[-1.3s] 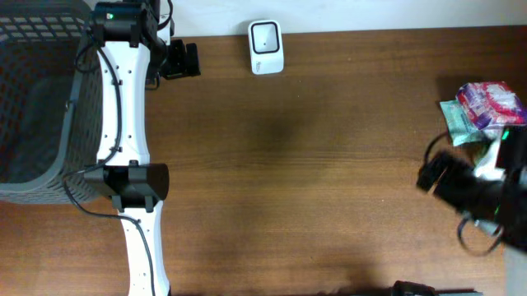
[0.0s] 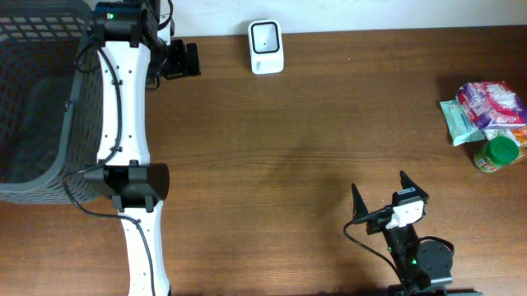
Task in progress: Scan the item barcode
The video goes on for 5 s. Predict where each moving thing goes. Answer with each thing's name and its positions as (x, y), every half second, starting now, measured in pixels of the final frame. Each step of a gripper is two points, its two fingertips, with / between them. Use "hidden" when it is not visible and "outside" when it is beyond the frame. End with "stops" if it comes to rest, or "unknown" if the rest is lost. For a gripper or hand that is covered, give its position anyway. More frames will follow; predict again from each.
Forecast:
robot's left gripper: (156, 80)/(197, 71) (156, 80)/(197, 71) (156, 80)/(197, 71) (189, 99)/(229, 98) (168, 179)/(209, 181) (139, 186)/(182, 183) (131, 190)/(176, 188) stops
robot's right gripper: (356, 186)/(398, 174) (364, 182)/(407, 176) (364, 182)/(407, 176) (364, 182)/(407, 176) (364, 182)/(407, 176) (364, 182)/(407, 176) (364, 182)/(407, 176) (364, 182)/(407, 176) (371, 180)/(414, 176) stops

